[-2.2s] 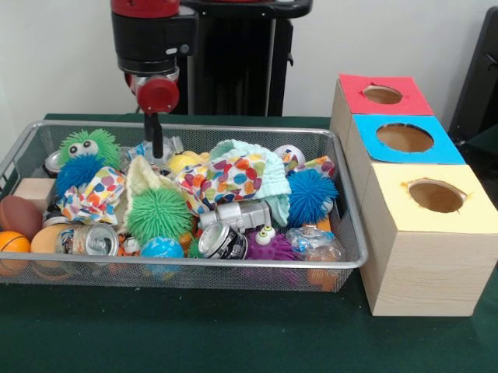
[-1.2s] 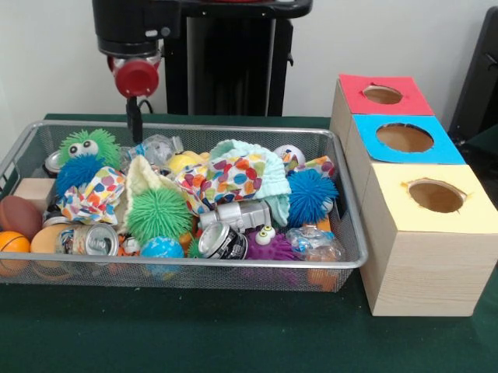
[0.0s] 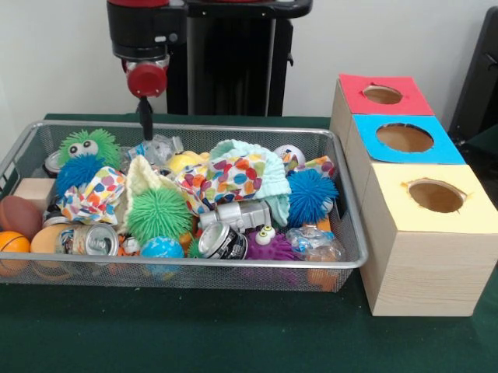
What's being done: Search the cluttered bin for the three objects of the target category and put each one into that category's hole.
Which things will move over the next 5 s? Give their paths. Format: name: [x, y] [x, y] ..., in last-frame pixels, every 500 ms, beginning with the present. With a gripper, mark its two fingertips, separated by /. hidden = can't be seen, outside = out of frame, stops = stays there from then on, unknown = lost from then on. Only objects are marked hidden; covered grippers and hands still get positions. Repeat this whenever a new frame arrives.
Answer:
clear plastic bottle with blue label: [149, 154] [142, 152] [142, 152] [140, 151] [133, 151] [131, 150] [130, 150] [127, 150] [127, 150] [126, 149] [120, 148]
green spiky toy with eyes: [89, 153] [87, 152] [87, 152] [86, 151] [81, 149] [80, 148] stops
gripper: [149, 139]/[143, 124] [162, 149]/[155, 134] [167, 147]/[160, 133] [166, 146]/[159, 132] [159, 145]/[153, 131] [159, 147]/[153, 133] [160, 149]/[154, 135] [155, 153]/[152, 138] [156, 152]/[152, 138] [156, 149]/[152, 136] [150, 146]/[147, 135]

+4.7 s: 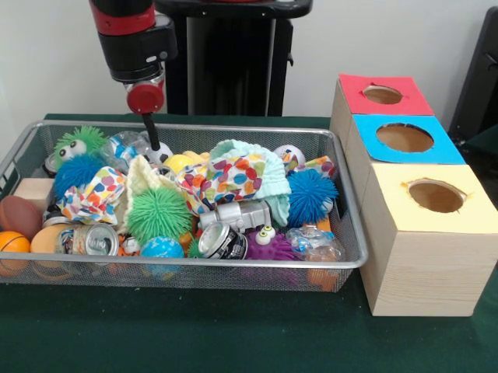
clear plastic bottle with blue label: [126, 149] [116, 148] [108, 145] [106, 145] [103, 144] [74, 141] [64, 146] [59, 148] [53, 151] [47, 153] [45, 153]
green spiky toy with eyes: [80, 148] [74, 148] [72, 148] [71, 148] [70, 148] [77, 159] stops
blue spiky ball: [79, 177] [75, 178] [70, 179] [70, 179] [70, 179] [66, 177] [69, 178] stops
gripper: [156, 148]/[152, 136] [146, 145]/[143, 134] [138, 145]/[135, 134] [135, 143]/[132, 131] [130, 141]/[128, 131] [117, 144]/[114, 132] [103, 145]/[102, 133] [98, 144]/[96, 132] [91, 141]/[88, 130] [85, 139]/[82, 129] [84, 142]/[79, 129]

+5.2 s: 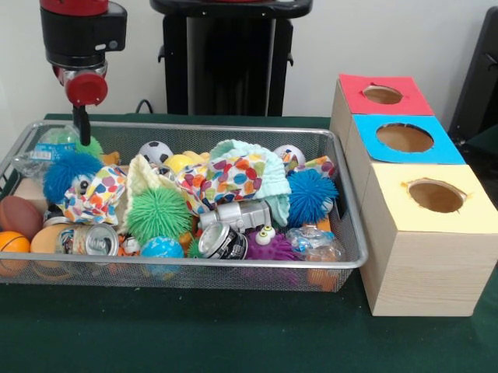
clear plastic bottle with blue label: [47, 152] [45, 153] [44, 155] [43, 156] [37, 158] [34, 159] [35, 158] [30, 161] [18, 170] [12, 175] [9, 179]
green spiky toy with eyes: [79, 156] [79, 156] [80, 152] [80, 151] [79, 151] [79, 151] [80, 151] [74, 152] [60, 155] [51, 158] [49, 160]
gripper: [86, 144]/[79, 130] [83, 144]/[75, 128] [75, 140]/[67, 124] [68, 135]/[63, 121] [59, 138]/[54, 124] [60, 148]/[54, 131] [71, 155]/[64, 138] [65, 164]/[58, 146] [45, 172]/[39, 153] [35, 174]/[30, 155] [31, 176]/[26, 157]

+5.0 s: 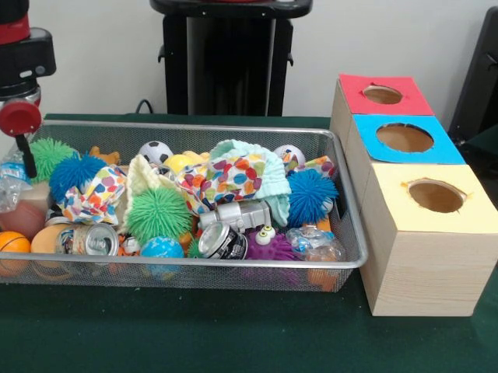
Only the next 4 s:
clear plastic bottle with blue label: [9, 178] [3, 185] [7, 195] [7, 195] [10, 196] [20, 199] [27, 202] stops
gripper: [32, 176]/[27, 157] [21, 180]/[17, 160] [26, 176]/[22, 159] [28, 177]/[24, 160] [33, 178]/[27, 161] [59, 180]/[52, 166] [83, 179]/[74, 172] [39, 173]/[32, 166] [5, 166]/[3, 155]

